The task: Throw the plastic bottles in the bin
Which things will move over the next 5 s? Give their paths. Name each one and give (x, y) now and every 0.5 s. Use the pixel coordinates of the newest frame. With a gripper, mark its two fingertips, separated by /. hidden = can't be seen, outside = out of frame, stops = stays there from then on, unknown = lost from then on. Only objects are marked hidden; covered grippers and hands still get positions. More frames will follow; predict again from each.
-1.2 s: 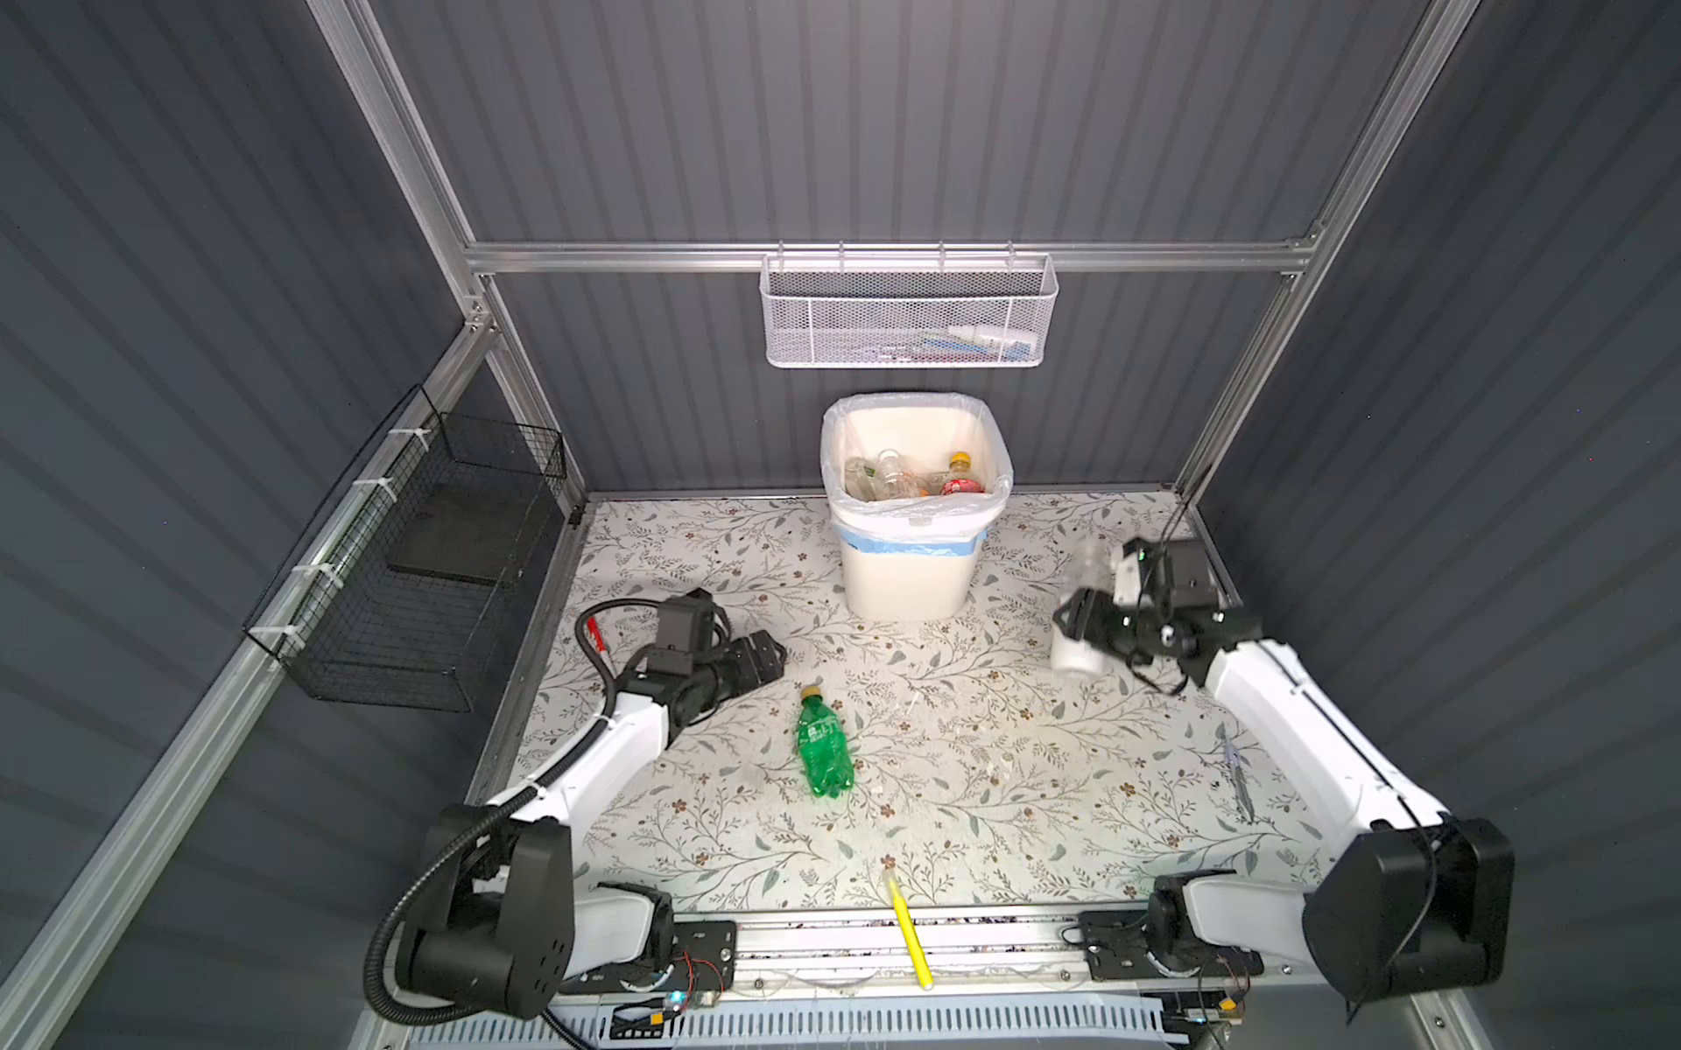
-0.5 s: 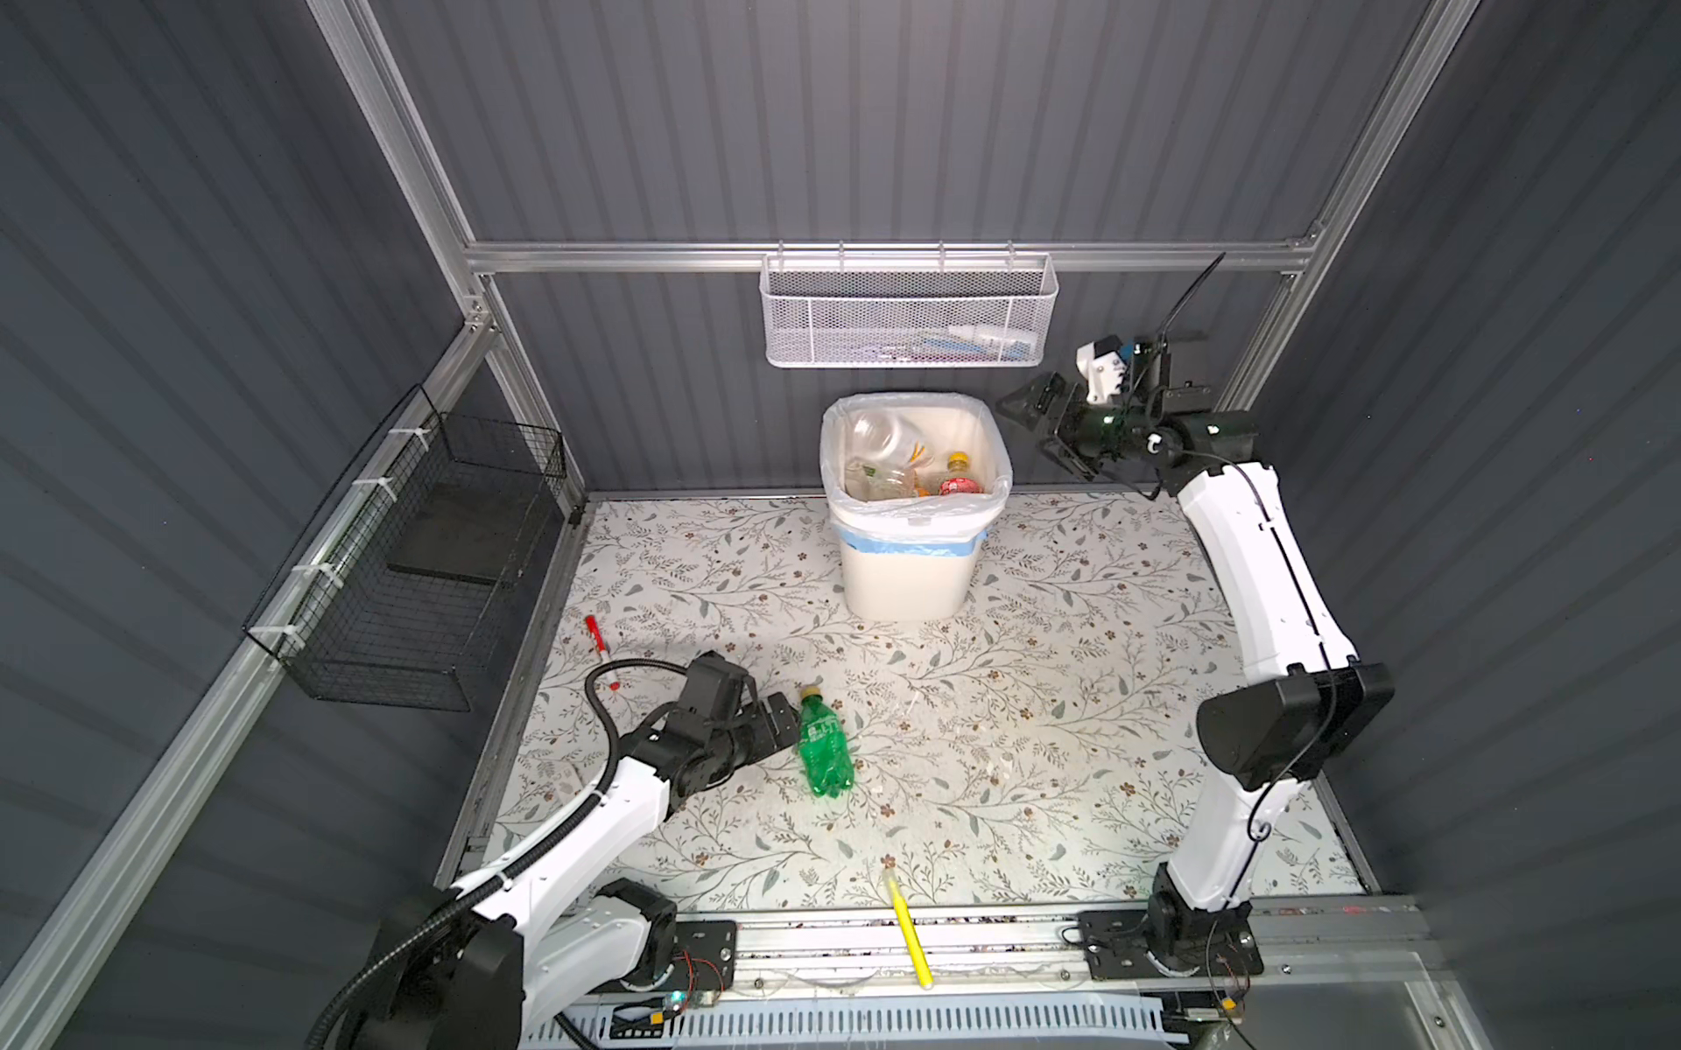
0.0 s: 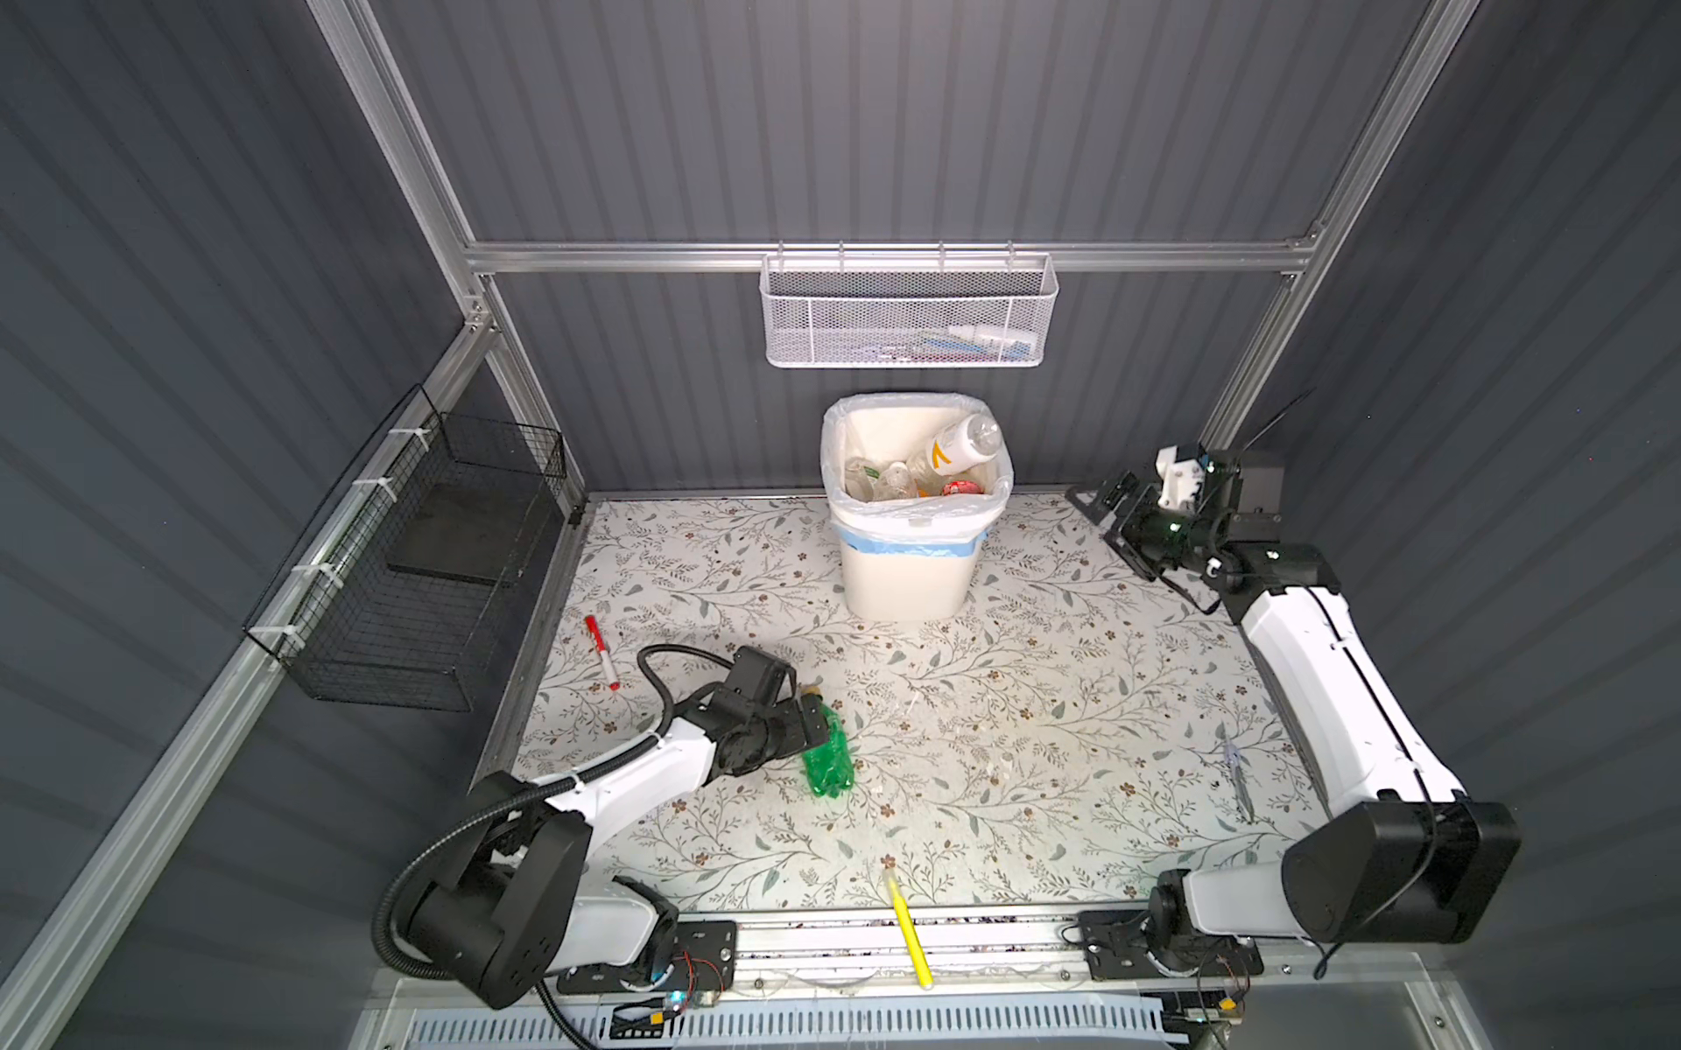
green plastic bottle: (822, 743) (827, 743) (833, 753) (840, 745) (838, 719) (827, 706) (825, 709) (822, 523) (840, 368) (869, 469) (869, 488)
clear white-labelled bottle: (961, 446) (943, 467) stops
left gripper: (817, 740)/(819, 701) (833, 722)/(838, 690) (825, 730)/(838, 703) (830, 719)/(846, 696) (844, 692)/(851, 663) (855, 682)/(851, 642) (844, 713)/(844, 674) (840, 560)/(843, 514) (846, 402)/(849, 352) (807, 472)/(803, 430) (714, 587)/(702, 547)
right gripper: (1072, 496)/(1114, 546) (1090, 559)/(1132, 612) (1087, 572)/(1127, 625) (1085, 585)/(1124, 635) (1085, 591)/(1124, 641) (1084, 598)/(1123, 648) (1079, 613)/(1118, 662) (1074, 621)/(1114, 671) (1072, 624)/(1110, 674) (1073, 627)/(1112, 675) (1089, 633)/(1123, 653)

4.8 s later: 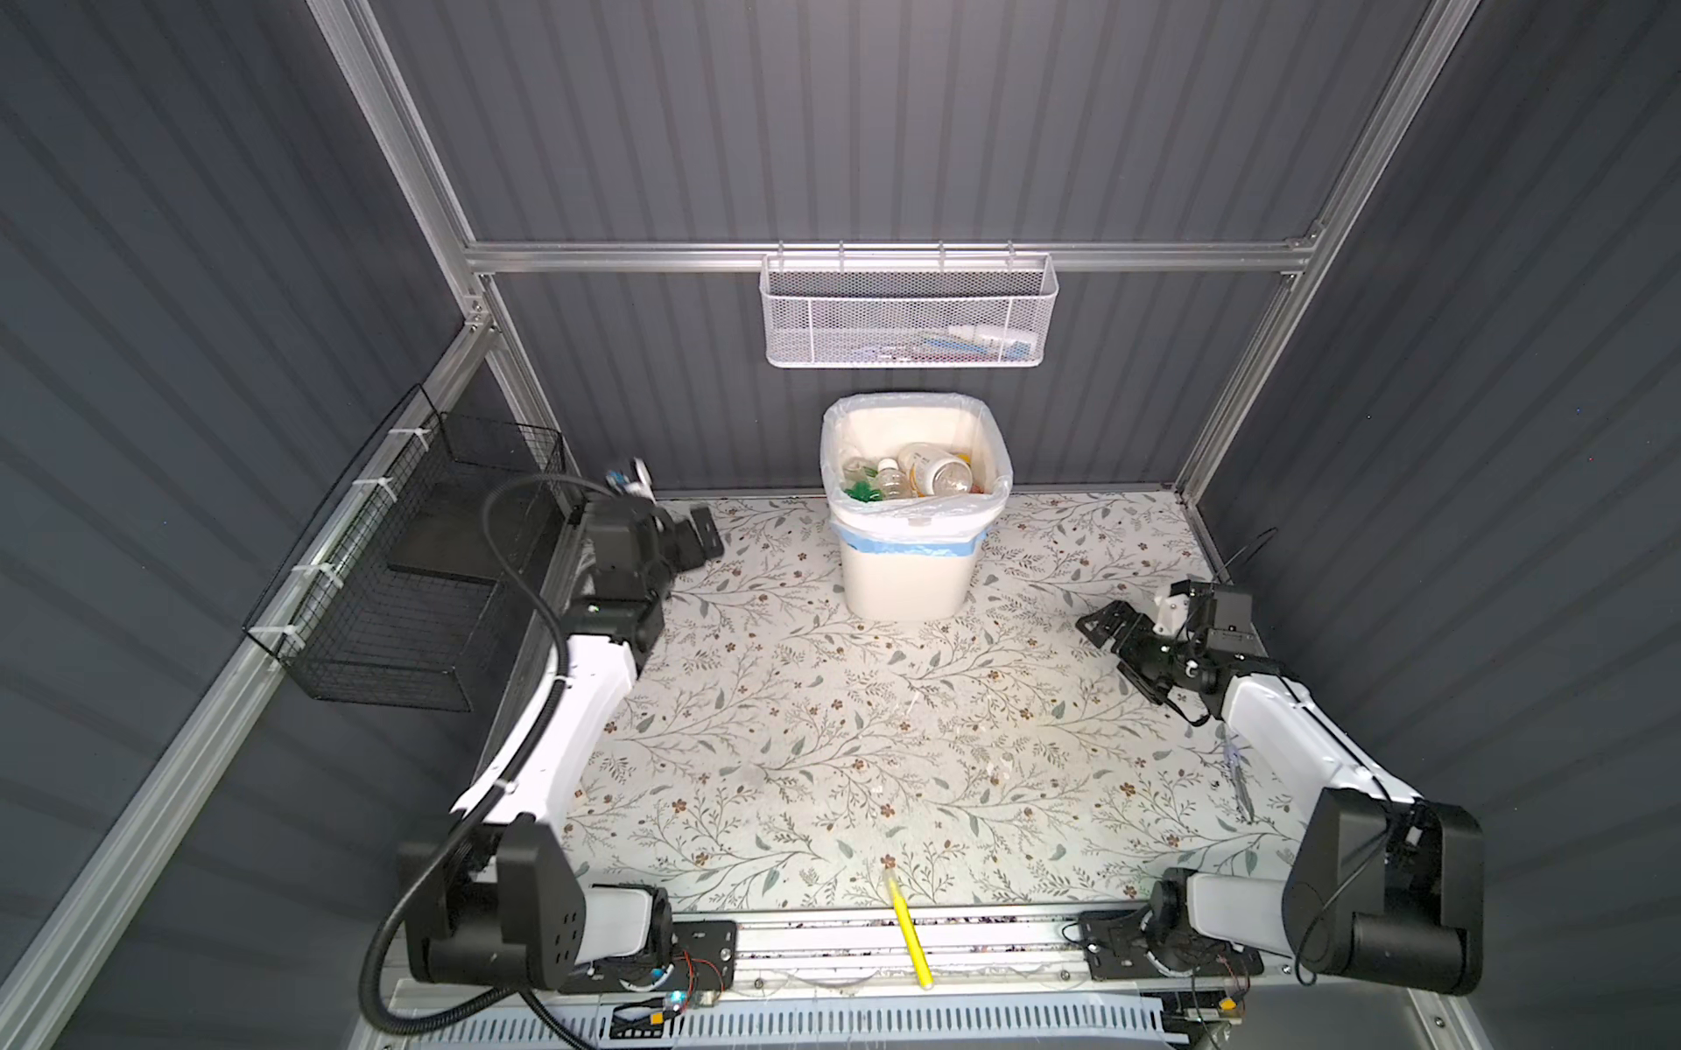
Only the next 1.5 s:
left gripper: (720, 551)/(707, 509) (704, 659)/(693, 622) (718, 685)/(711, 650) (728, 672)/(722, 633)
right gripper: (1077, 625)/(1119, 669) (1114, 651)/(1132, 619) (1111, 669)/(1127, 634) (1098, 661)/(1106, 622)

